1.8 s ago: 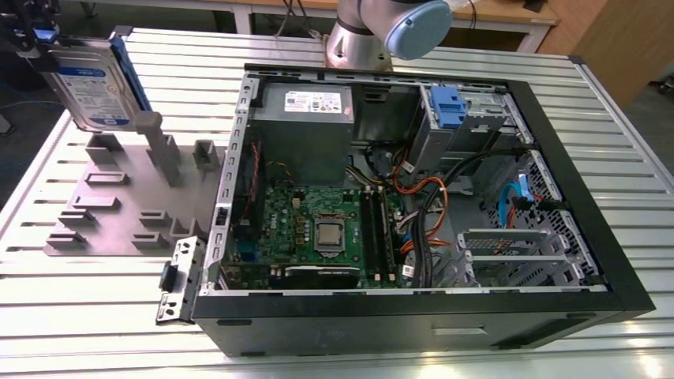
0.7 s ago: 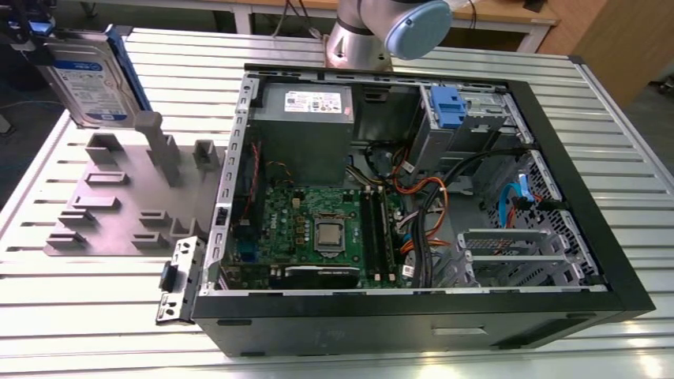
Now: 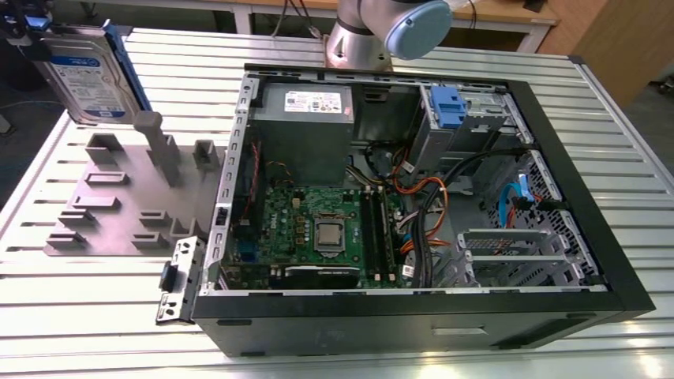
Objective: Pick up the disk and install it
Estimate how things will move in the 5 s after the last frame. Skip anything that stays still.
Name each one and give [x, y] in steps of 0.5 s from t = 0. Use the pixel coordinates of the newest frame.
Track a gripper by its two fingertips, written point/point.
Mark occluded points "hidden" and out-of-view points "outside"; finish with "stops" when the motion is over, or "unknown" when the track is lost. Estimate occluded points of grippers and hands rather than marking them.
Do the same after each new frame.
hard disk in blue caddy: [92, 76] [90, 73] [89, 70] [88, 68] [88, 68] [87, 66] [85, 63] [83, 59] stops
gripper: [54, 44]/[43, 57] [52, 40]/[41, 53] [49, 37]/[38, 49] [49, 36]/[38, 49] [49, 36]/[38, 49] [48, 34]/[37, 47] [46, 30]/[34, 43] [43, 25]/[31, 38] [40, 22]/[28, 34] stops

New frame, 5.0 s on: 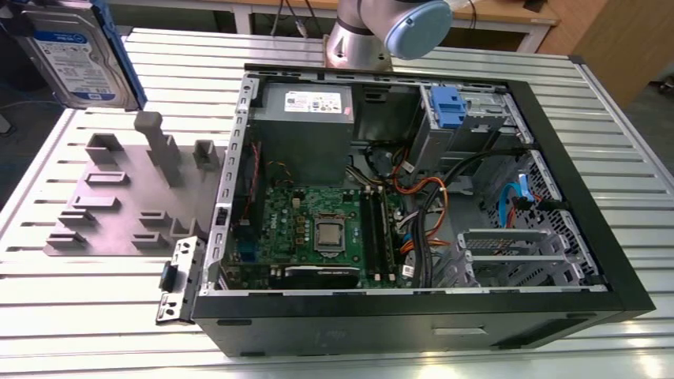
hard disk in blue caddy: [81, 55] [80, 52] [79, 51] [78, 49] [77, 48] [76, 46] [76, 44] [75, 43] stops
gripper: [39, 20]/[27, 33] [38, 18]/[26, 31] [37, 16]/[24, 28] [35, 13]/[23, 26] [35, 12]/[22, 25] [33, 9]/[20, 21] [32, 8]/[19, 20] [31, 7]/[19, 19] stops

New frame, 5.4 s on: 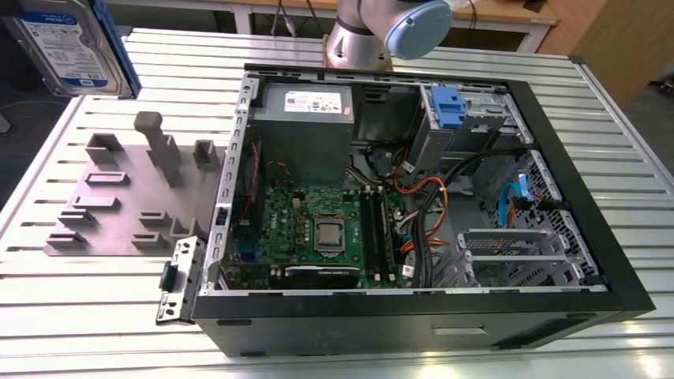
hard disk in blue caddy: [73, 38] [72, 36] [71, 34] [69, 32] [69, 30] [68, 27] [67, 25] [66, 23] [64, 21] [63, 17] [61, 13]
gripper: [28, 1]/[15, 13] outside/[14, 11] outside/[12, 9] outside/[10, 6] outside/[9, 3] outside/[7, 1] outside outside outside outside outside

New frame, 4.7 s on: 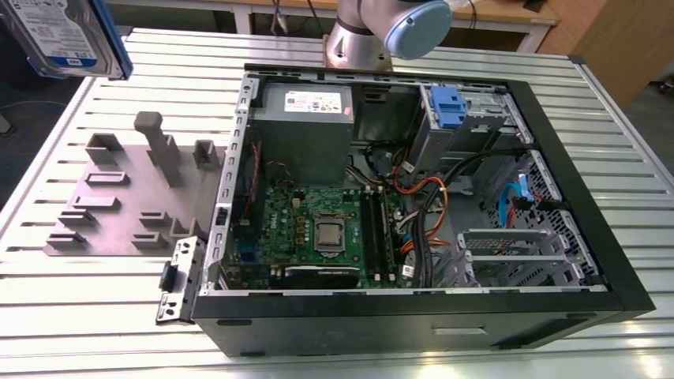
hard disk in blue caddy: [62, 16] [60, 11] [59, 8] [58, 6] [57, 4] stops

